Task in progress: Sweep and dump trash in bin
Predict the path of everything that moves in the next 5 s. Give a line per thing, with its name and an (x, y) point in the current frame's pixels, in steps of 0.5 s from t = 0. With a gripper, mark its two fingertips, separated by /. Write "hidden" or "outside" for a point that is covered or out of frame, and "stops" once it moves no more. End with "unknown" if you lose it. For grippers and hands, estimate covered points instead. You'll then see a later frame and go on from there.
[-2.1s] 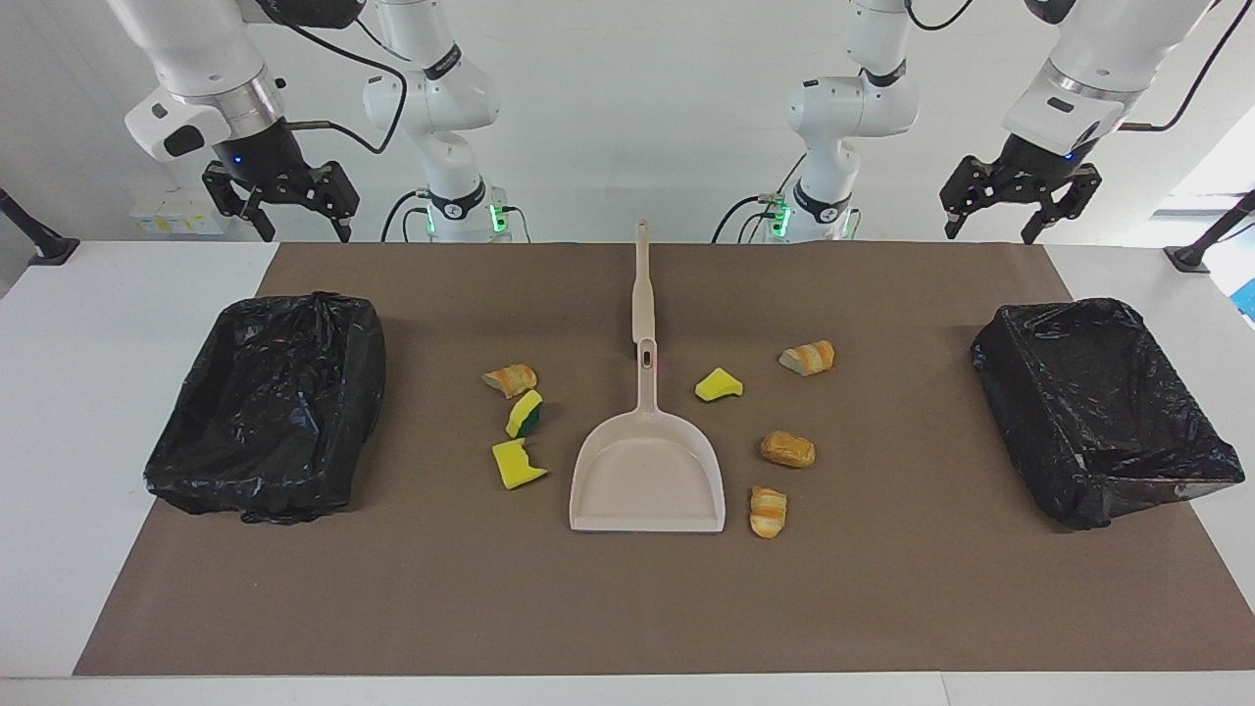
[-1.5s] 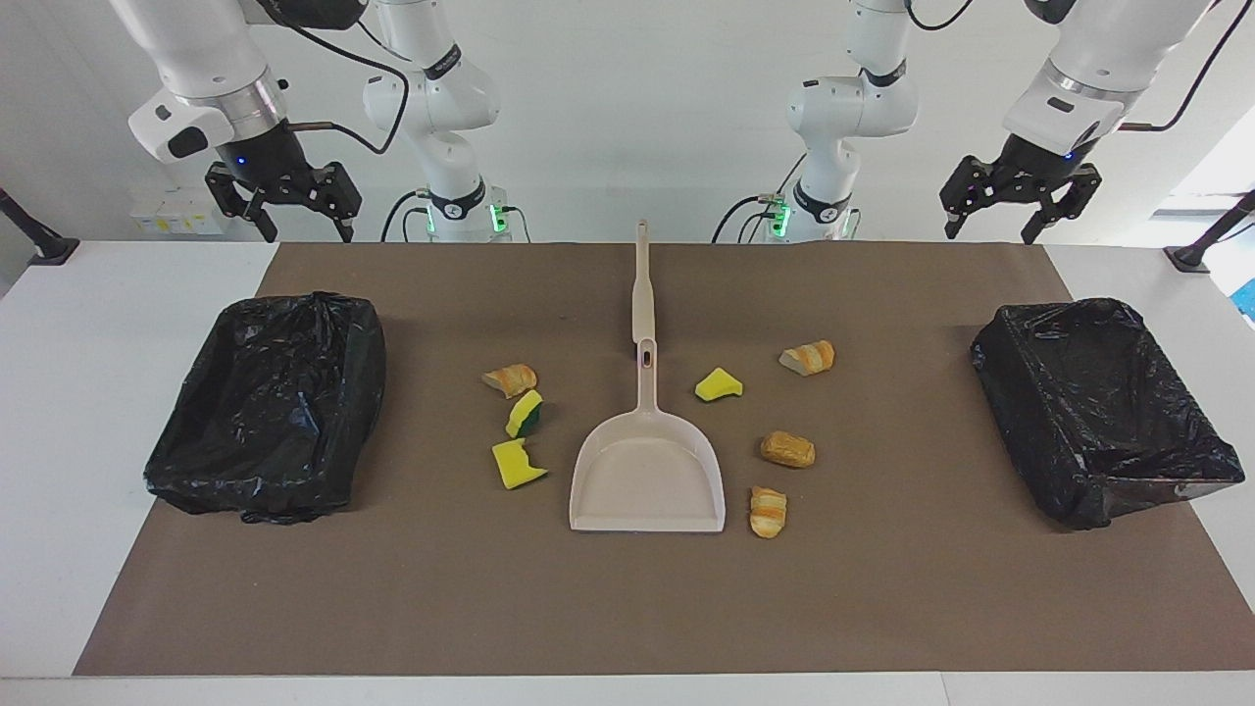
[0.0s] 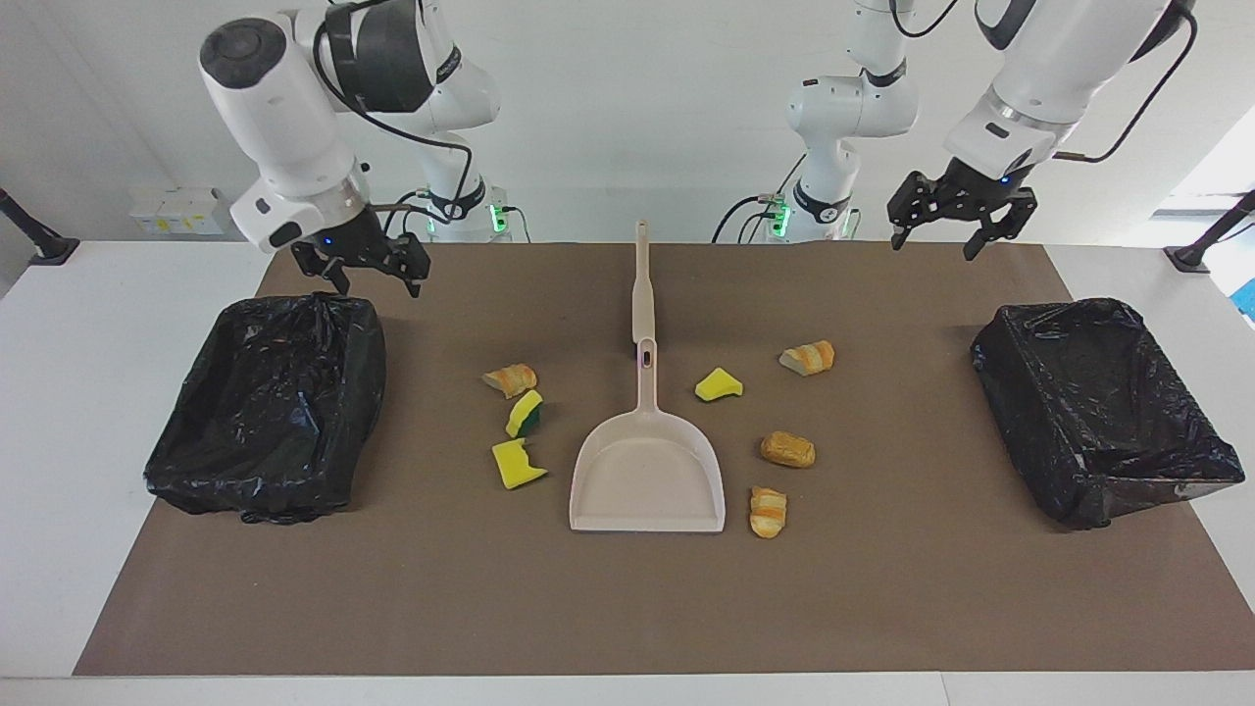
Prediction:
beige dustpan: (647, 465) (647, 465) (647, 465) (647, 465) (647, 465) (647, 466) (633, 457) (599, 434) (567, 413) (581, 391) (602, 378)
beige hand brush: (643, 290) (643, 290) (643, 290) (643, 290) hidden hidden hidden (644, 301) (685, 311) (775, 368) (809, 442)
yellow-green sponge piece: (526, 414) (526, 414) (526, 414) (526, 414) (526, 414) (526, 414) (526, 414) (526, 414) hidden (532, 420) (547, 429)
robot's left gripper: (897, 248)/(964, 257) (790, 293)/(849, 306) (678, 288)/(727, 300) (629, 258)/(675, 268) (621, 257)/(666, 266) (617, 260)/(660, 269) (625, 266)/(651, 272) (645, 266)/(658, 268) (688, 280)/(702, 280) (769, 323)/(785, 323) (810, 407)/(828, 411)
robot's right gripper: (348, 289)/(414, 292) (450, 355)/(510, 362) (543, 358)/(600, 362) (600, 368)/(654, 371) (622, 374)/(671, 374) (634, 377)/(654, 377) (629, 380)/(647, 376) (525, 346)/(543, 336) (460, 367)/(472, 351) (487, 376)/(491, 359) (513, 367)/(516, 351)

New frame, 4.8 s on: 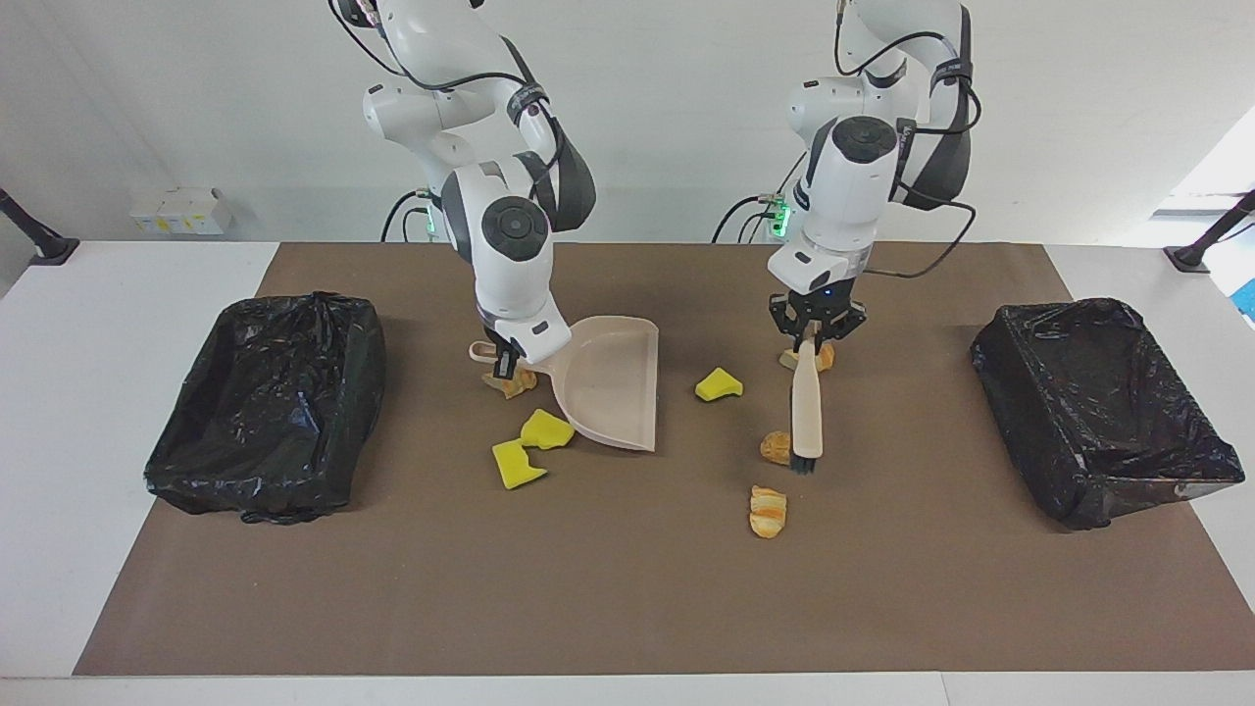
beige dustpan: (596, 378) (613, 377) (632, 372) (639, 365) (644, 358) (645, 355) (645, 353) (640, 349) (635, 347) stops
beige hand brush: (806, 402) (815, 508) (805, 521) (785, 457) (754, 397) (709, 347) (716, 335) (790, 344) (829, 348) (801, 324) (731, 322)
yellow sponge wedge: (718, 384) (718, 384) (718, 384) (718, 384) (710, 365) (716, 313) (718, 318) (718, 321) (718, 322) (718, 322) (678, 314)
striped croissant piece: (808, 357) (808, 357) (808, 357) hidden (808, 357) (808, 357) (808, 357) (808, 357) (803, 359) (783, 361) (728, 370)
brown bread roll: (786, 449) (786, 449) (786, 448) (781, 428) (764, 373) (751, 335) (749, 333) (749, 333) (749, 333) (749, 333) (698, 335)
striped croissant piece: (767, 512) (767, 512) (766, 509) (747, 450) (724, 389) (694, 330) (684, 324) (670, 316) (665, 314) (661, 312) (639, 316)
robot's left gripper: (803, 367)/(820, 369) (834, 455)/(851, 462) (849, 480)/(863, 491) (835, 427)/(844, 439) (798, 369)/(805, 380) (747, 323)/(756, 333) (737, 293)/(749, 301) (777, 296)/(792, 296) (821, 296)/(833, 290) (767, 290)/(779, 285) (693, 288)/(704, 283)
robot's right gripper: (509, 369)/(512, 352) (528, 360)/(532, 344) (548, 353)/(552, 337) (556, 340)/(561, 325) (563, 333)/(567, 318) (562, 333)/(566, 319) (563, 336)/(567, 321) (558, 342)/(559, 327) (552, 340)/(552, 325) stops

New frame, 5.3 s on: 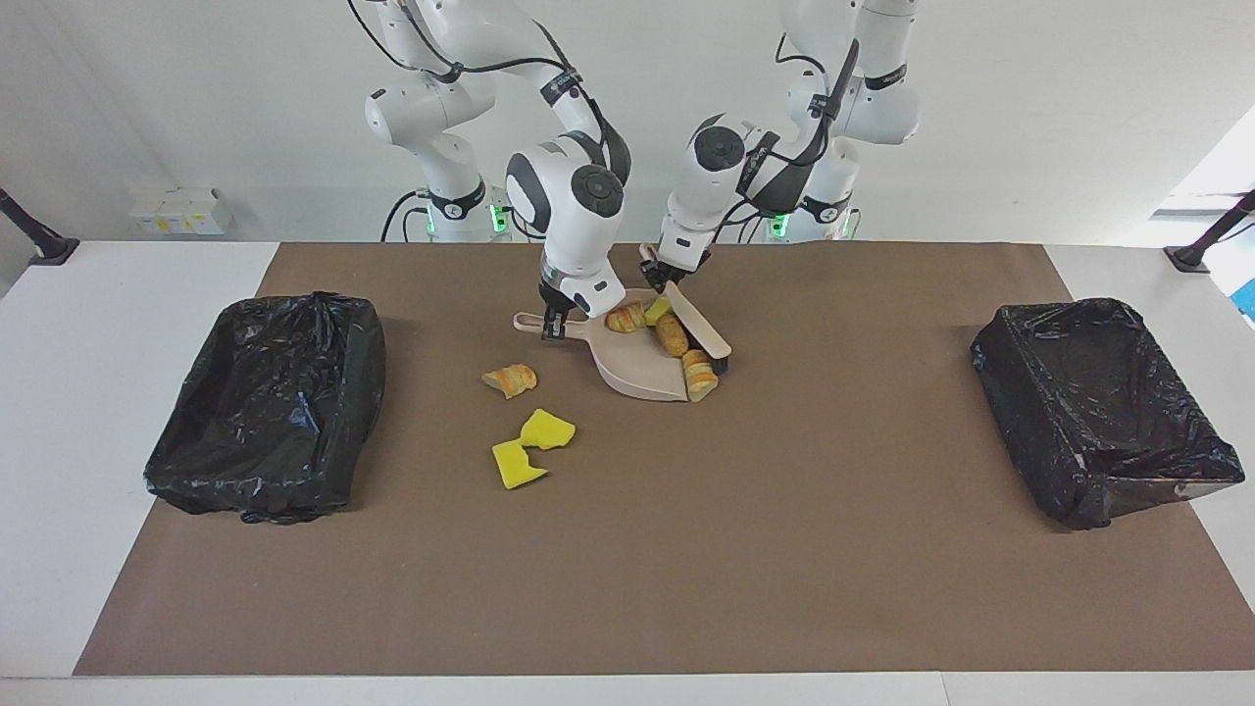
beige dustpan: (630, 341) (630, 341) (632, 343) (635, 345) (636, 345) (637, 345) (630, 350) (589, 340) (476, 339) (345, 341) (214, 375)
beige hand brush: (694, 322) (663, 318) (689, 322) (708, 334) (695, 334) (668, 316) (706, 328) (726, 320) (717, 310) (701, 299) (693, 295)
yellow sponge wedge: (657, 310) (662, 304) (660, 310) (670, 314) (670, 314) (667, 314) (669, 322) (633, 310) (523, 309) (395, 313) (272, 347)
striped croissant piece: (698, 375) (674, 382) (680, 384) (686, 386) (672, 383) (641, 375) (634, 381) (586, 370) (468, 370) (331, 375) (204, 409)
brown bread roll: (671, 335) (641, 345) (642, 347) (646, 349) (640, 348) (622, 347) (614, 353) (570, 341) (455, 339) (322, 341) (191, 373)
striped croissant piece: (627, 318) (618, 320) (623, 322) (629, 324) (631, 323) (630, 322) (625, 328) (588, 316) (480, 313) (355, 313) (229, 346)
robot's left gripper: (657, 293)/(668, 289) (629, 288)/(641, 285) (662, 275)/(675, 274) (705, 298)/(718, 298) (673, 288)/(686, 290) (662, 276)/(674, 279) (689, 285)/(703, 285) (706, 278)/(720, 276) (689, 264)/(702, 263) (674, 264)/(687, 263) (672, 262)/(684, 261)
robot's right gripper: (548, 338)/(549, 324) (548, 338)/(549, 324) (549, 337)/(550, 323) (555, 334)/(559, 320) (556, 333)/(559, 319) (556, 333)/(559, 319) (550, 336)/(554, 322) (506, 319)/(512, 304) (353, 307)/(362, 291) (179, 310)/(193, 293) (51, 342)/(66, 325)

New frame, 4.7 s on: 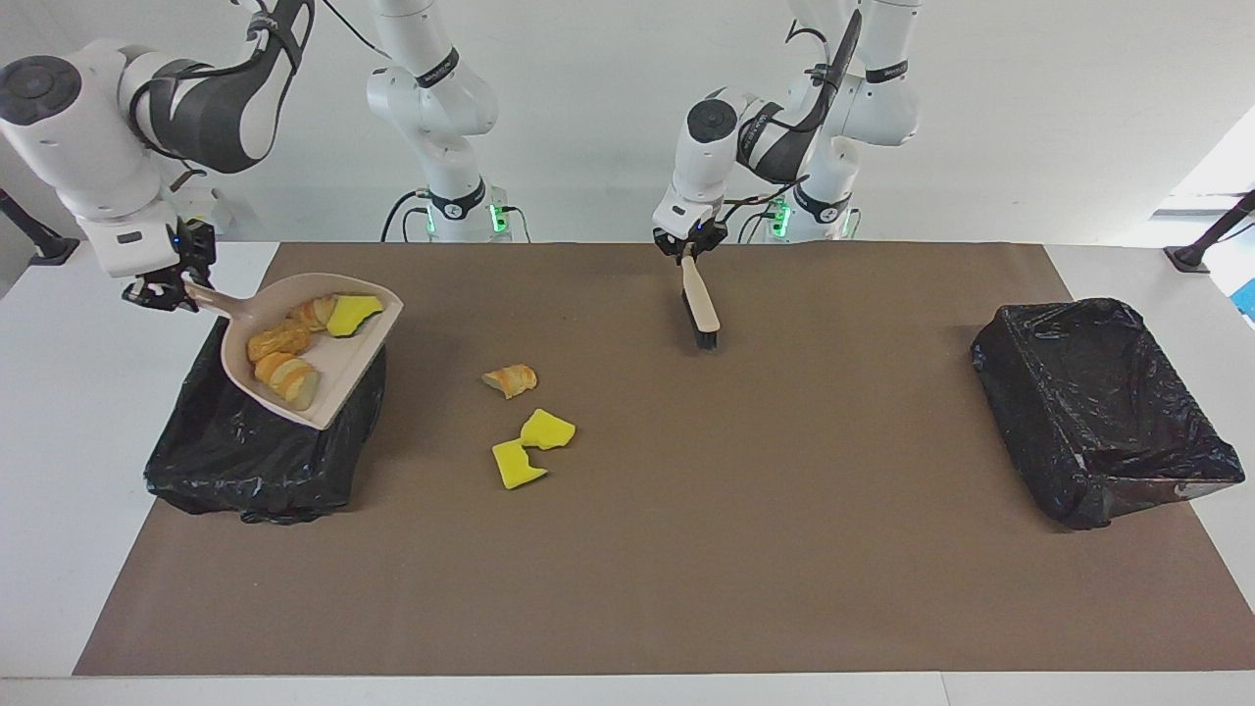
beige dustpan: (302, 341) (184, 385) (178, 376) (177, 374) (178, 369) (185, 353) (239, 362) (431, 420) (593, 460) (679, 470) (708, 471)
yellow sponge wedge: (353, 314) (248, 359) (275, 365) (281, 369) (286, 373) (285, 373) (284, 373) hidden (284, 373) stops
striped croissant piece: (286, 377) (179, 419) (204, 412) (241, 408) (268, 406) (265, 408) (263, 410) hidden (263, 410) stops
brown bread roll: (278, 341) (162, 384) (172, 383) (211, 393) (240, 402) (232, 409) (227, 414) hidden (227, 414) stops
striped croissant piece: (314, 314) (203, 357) (232, 355) (243, 355) (251, 357) (249, 366) (247, 373) hidden (247, 373) stops
robot's left gripper: (674, 264)/(686, 263) (668, 263)/(689, 261) (675, 279)/(719, 269) (737, 298)/(785, 286) (853, 300)/(909, 301) (906, 276)/(969, 280) (928, 269)/(993, 273) (929, 264)/(994, 269) (941, 249)/(1008, 252) (935, 253)/(1001, 256) (928, 253)/(994, 258)
robot's right gripper: (123, 321)/(138, 304) (46, 352)/(60, 334) (43, 353)/(52, 334) (28, 350)/(35, 330) (6, 326)/(14, 306) (6, 252)/(25, 237) (230, 288)/(254, 282) (458, 327)/(479, 325) (620, 367)/(639, 367) (681, 380)/(699, 380) (684, 382)/(716, 381)

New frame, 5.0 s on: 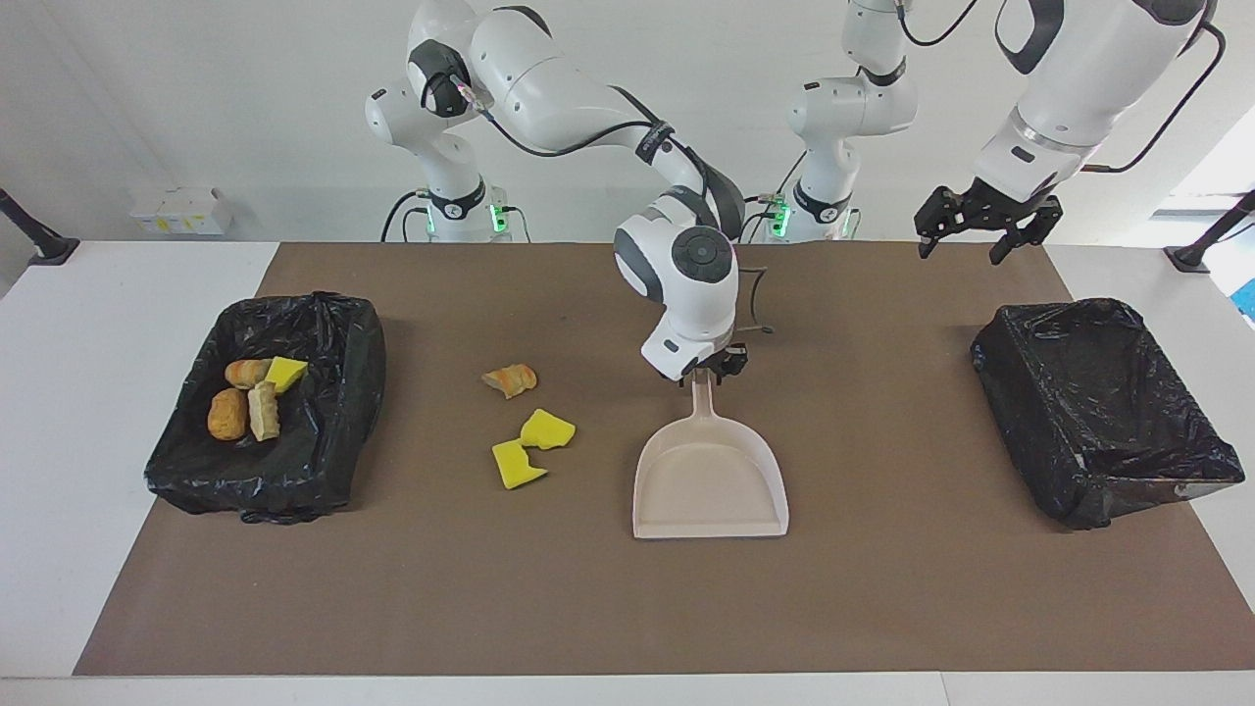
beige hand brush: hidden (688, 290) (688, 290) (688, 290) (688, 290) (676, 295) (632, 281) (553, 336) (483, 383) (456, 401) (483, 393)
robot's left gripper: (928, 254)/(994, 258) (932, 251)/(998, 256) (934, 252)/(1000, 256) (935, 252)/(1001, 256) (935, 252)/(1001, 256) (935, 252)/(1001, 256) (925, 253)/(993, 259) (851, 286)/(918, 300) (739, 366)/(800, 376) (679, 388)/(733, 394) (688, 381)/(709, 382)
robot's right gripper: (685, 382)/(715, 381) (671, 338)/(727, 335) (661, 269)/(710, 262) (650, 253)/(695, 246) (662, 255)/(691, 251) (668, 256)/(680, 255) (629, 234)/(643, 234) (552, 285)/(566, 286) (470, 335)/(486, 337) (446, 350)/(461, 351) (492, 337)/(507, 337)

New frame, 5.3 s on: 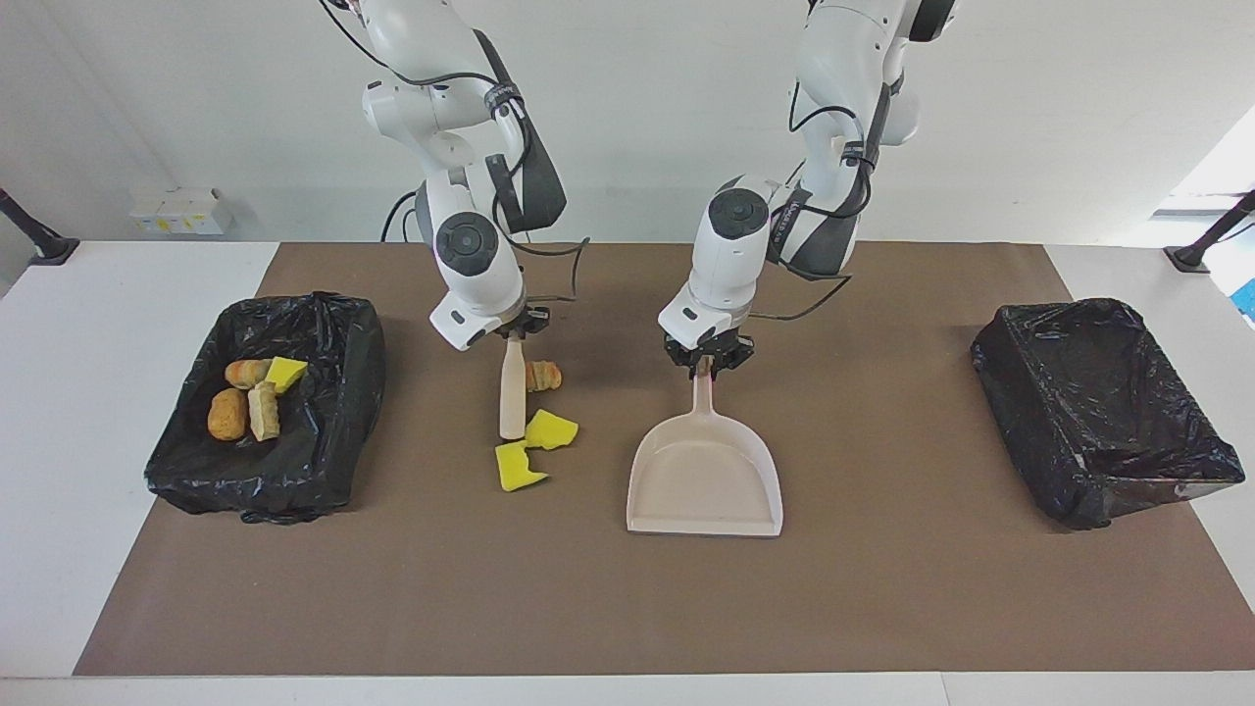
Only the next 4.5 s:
beige dustpan: (704, 469) (706, 472) (702, 446) (689, 418) (677, 391) (668, 374) (667, 382) (671, 387) stops
beige hand brush: (512, 384) (457, 361) (476, 364) (521, 356) (565, 347) (594, 341) (541, 380) (482, 437) (553, 409) (609, 372)
small croissant piece: (537, 375) (537, 375) (538, 375) (565, 376) (592, 378) (615, 382) (635, 395) (643, 399) (669, 399) (689, 406)
yellow-green sponge piece: (551, 429) (551, 429) (551, 429) (559, 430) (567, 431) (573, 431) (573, 431) (573, 431) (617, 409) (664, 387)
notched yellow sponge piece: (518, 467) (518, 473) (518, 473) (518, 473) (518, 473) (518, 473) (518, 473) (525, 467) (589, 430) (645, 401)
robot's left gripper: (692, 379)/(710, 380) (732, 376)/(750, 381) (763, 363)/(778, 375) (766, 340)/(774, 354) (753, 333)/(759, 348) (747, 338)/(753, 352) (745, 338)/(753, 352) (749, 335)/(758, 348) (749, 335)/(758, 348) (742, 344)/(752, 356)
robot's right gripper: (508, 334)/(522, 334) (447, 303)/(463, 304) (478, 315)/(492, 316) (531, 310)/(545, 311) (571, 303)/(584, 303) (631, 281)/(643, 279) (518, 318)/(534, 317) (433, 403)/(449, 401) (525, 362)/(539, 358) (603, 316)/(616, 311)

